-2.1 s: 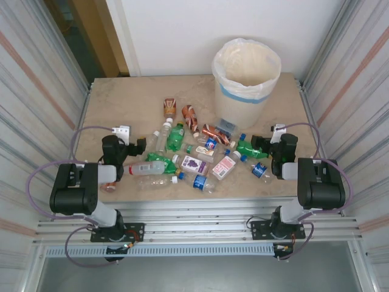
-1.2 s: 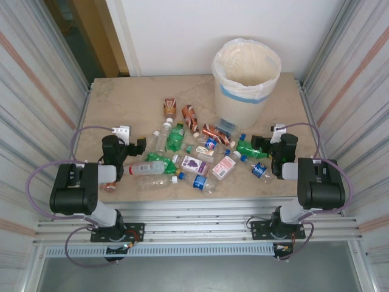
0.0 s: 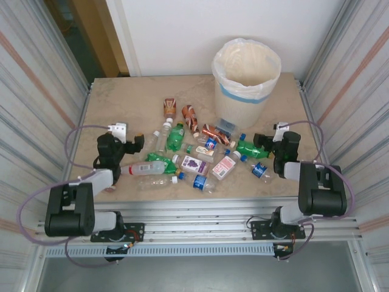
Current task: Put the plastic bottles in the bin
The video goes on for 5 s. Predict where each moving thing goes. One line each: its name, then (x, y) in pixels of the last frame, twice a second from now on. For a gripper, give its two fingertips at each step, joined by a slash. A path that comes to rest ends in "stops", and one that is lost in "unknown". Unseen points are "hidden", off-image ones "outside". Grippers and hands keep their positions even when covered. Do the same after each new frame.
brown coffee bottle: (110, 174) (110, 174) (110, 174) (110, 174) (110, 174) hidden hidden hidden hidden hidden (95, 165)
robot's left gripper: (119, 131)/(140, 134) (99, 132)/(122, 127) (105, 175)/(126, 164) (100, 186)/(120, 173) (100, 191)/(117, 176) (100, 191)/(112, 177) (101, 185)/(107, 177) (97, 175)/(101, 169) (112, 157)/(119, 151) (91, 166)/(112, 155) (89, 165)/(111, 157)
robot's right gripper: (258, 133)/(277, 134) (275, 121)/(296, 126) (267, 127)/(289, 133) (273, 126)/(296, 133) (274, 123)/(298, 131) (273, 121)/(297, 128) (270, 121)/(293, 127) (265, 117)/(289, 122) (253, 114)/(277, 116) (252, 116)/(276, 118) (253, 117)/(278, 118)

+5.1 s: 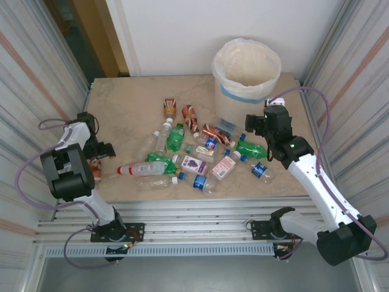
brown coffee bottle: (95, 165) (97, 162) (98, 158) (113, 145) (151, 127) (178, 123) (182, 123) (188, 119) (205, 104) (225, 79) (237, 68)
robot's left gripper: (88, 166)/(110, 158) (90, 170)/(108, 163) (96, 171)/(107, 166) (104, 148)/(114, 143) (154, 129)/(165, 130) (180, 124)/(190, 129) (184, 125)/(193, 131) (181, 124)/(196, 132) (158, 119)/(179, 126) (147, 124)/(169, 127) (134, 134)/(156, 132)
robot's right gripper: (253, 117)/(278, 118) (253, 116)/(278, 117) (253, 115)/(278, 117) (251, 115)/(276, 117) (230, 106)/(251, 105) (192, 111)/(204, 108) (181, 115)/(192, 112) (182, 114)/(187, 112) (221, 71)/(227, 71) (251, 30)/(257, 31) (241, 52)/(247, 53)

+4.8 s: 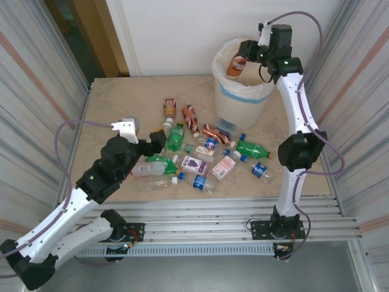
brown coffee bottle: (238, 64) (237, 75) hidden hidden hidden hidden hidden hidden hidden hidden hidden
clear bottle with white cap: (156, 182) (156, 182) (156, 182) (156, 182) (156, 182) (156, 182) (154, 184) (151, 187) (151, 188) (151, 191) (148, 194)
robot's left gripper: (139, 129)/(162, 129) (126, 144)/(146, 138) (122, 163)/(139, 152) (133, 188)/(147, 172) (144, 194)/(154, 179) (148, 192)/(156, 177) (148, 190)/(155, 175) (146, 191)/(154, 177) (149, 190)/(154, 180) (149, 190)/(154, 180) (144, 195)/(150, 185)
robot's right gripper: (243, 46)/(249, 47) (239, 57)/(248, 58) (241, 52)/(255, 53) (250, 58)/(269, 59) (249, 84)/(272, 85) (249, 91)/(272, 92) (246, 93)/(268, 94) stops

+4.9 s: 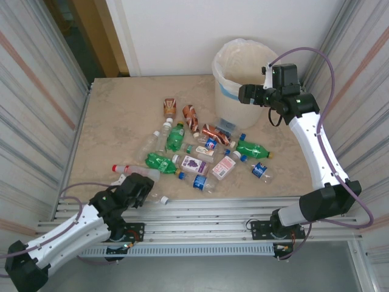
clear bottle with white cap: (149, 194) (146, 196) (149, 171) (157, 146) (167, 129) (170, 128) (174, 125) (218, 67) (243, 46) (249, 50) hidden
robot's left gripper: (146, 193)/(151, 184) (143, 196)/(148, 186) (143, 178)/(149, 170) (151, 139)/(158, 132) (165, 128)/(172, 122) (168, 127)/(174, 121) (160, 128)/(172, 117) (141, 135)/(155, 126) (136, 140)/(151, 131) (133, 143)/(149, 133) (130, 146)/(146, 136)
robot's right gripper: (244, 93)/(267, 94) (244, 93)/(267, 94) (233, 100)/(256, 99) (202, 137)/(216, 134) (180, 152)/(189, 147) (175, 148)/(179, 145) (178, 145)/(183, 142) (213, 92)/(219, 92) (241, 60)/(247, 62) (245, 70)/(252, 71) (245, 73)/(255, 73)

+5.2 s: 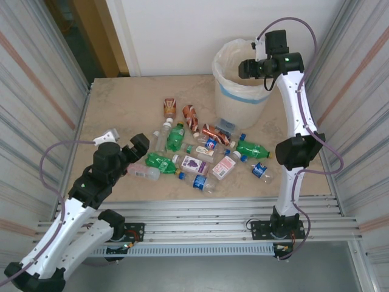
clear bottle with red cap: (139, 170) (139, 170) (139, 170) (139, 170) (139, 170) (135, 173) (132, 176) (129, 177) (126, 166) (136, 151) (158, 141)
robot's left gripper: (128, 148)/(144, 137) (123, 159)/(140, 146) (124, 171)/(140, 156) (128, 177)/(142, 162) (133, 178)/(146, 164) (132, 186)/(144, 172) (132, 186)/(142, 174) (132, 184)/(139, 176) (127, 173)/(133, 167) (142, 156)/(149, 154) (179, 143)/(186, 146)
robot's right gripper: (243, 72)/(257, 71) (242, 65)/(262, 64) (236, 68)/(260, 64) (242, 89)/(267, 87) (240, 98)/(263, 97) (239, 97)/(262, 96) (238, 97)/(262, 96) (238, 98)/(261, 97) (237, 96)/(260, 96) (225, 97)/(244, 98) (190, 107)/(202, 108)

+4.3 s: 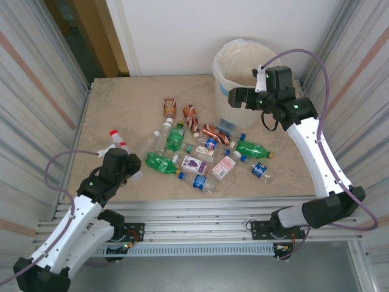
clear bottle with red cap: (126, 155) (149, 145) (172, 135) (186, 130) (203, 107) (220, 88) (237, 75) (245, 72) hidden hidden hidden
robot's left gripper: (130, 163)/(136, 159) (165, 147)/(173, 147) (184, 143)/(191, 146) (179, 140)/(195, 147) (168, 136)/(187, 143) (163, 138)/(183, 143) (156, 139)/(177, 143) (151, 142)/(173, 144) (146, 149)/(168, 148) (139, 154)/(160, 151) (138, 157)/(159, 153)
robot's right gripper: (233, 96)/(255, 96) (201, 102)/(217, 102) (183, 112)/(192, 113) (181, 112)/(185, 113) (195, 94)/(199, 95) (239, 42)/(244, 43) (262, 33)/(267, 36) (253, 45)/(259, 47) (248, 47)/(260, 51) (252, 50)/(269, 54) (256, 97)/(278, 100)

